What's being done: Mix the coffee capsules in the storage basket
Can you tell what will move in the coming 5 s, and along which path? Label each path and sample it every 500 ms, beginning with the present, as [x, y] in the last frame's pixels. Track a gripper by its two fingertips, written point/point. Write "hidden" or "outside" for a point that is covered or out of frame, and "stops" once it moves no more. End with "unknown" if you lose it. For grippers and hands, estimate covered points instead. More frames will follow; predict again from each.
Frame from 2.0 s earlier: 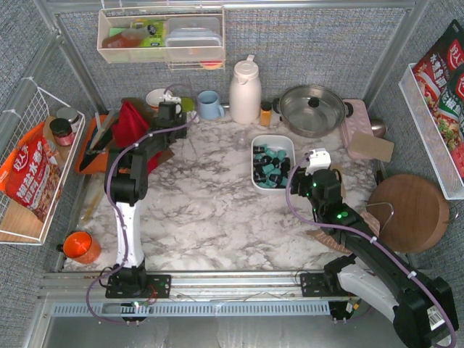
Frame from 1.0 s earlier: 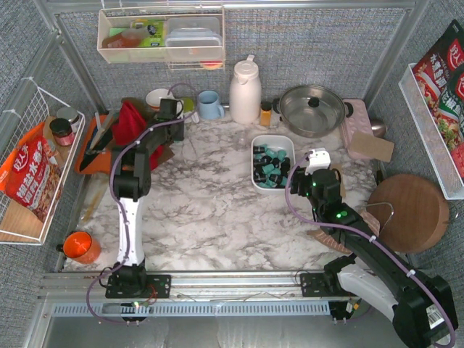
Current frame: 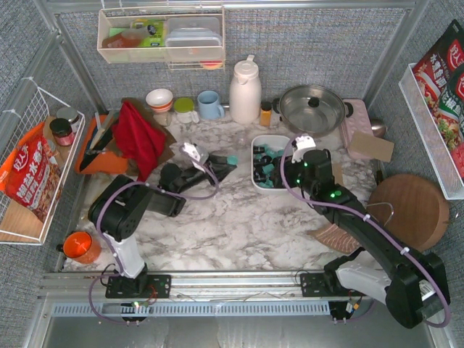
teal coffee capsule: [232, 160] [239, 171] hidden hidden hidden hidden hidden [267, 169] stops
robot's left gripper: [232, 159]/[236, 165] [239, 169]/[242, 177] [245, 174]/[248, 182] [246, 175]/[249, 183] [247, 174]/[251, 184] [243, 172]/[250, 191] [214, 154]/[235, 168] [203, 153]/[225, 163] [199, 152]/[222, 161] [188, 154]/[212, 161] [180, 157]/[205, 162]
robot's right gripper: [270, 173]/[288, 168] [253, 172]/[268, 168] [239, 173]/[251, 168] [238, 178]/[250, 173] [239, 178]/[247, 175] [254, 169]/[263, 167] [275, 160]/[284, 157] [281, 175]/[293, 172] [279, 171]/[295, 168] [304, 175]/[333, 174] [303, 190]/[329, 185]

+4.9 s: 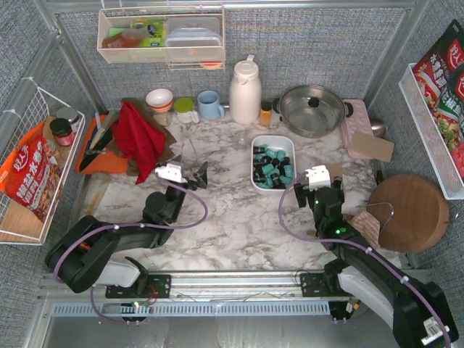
robot's left gripper: [181, 156]/[206, 162] [177, 160]/[202, 164] [176, 160]/[201, 163] [140, 173]/[167, 168] [126, 182]/[149, 176] [99, 198]/[122, 183] [113, 176]/[136, 168] [116, 177]/[139, 169] stops
robot's right gripper: [305, 188]/[331, 184] [299, 183]/[323, 180] [304, 183]/[327, 182] [302, 175]/[325, 174] stops

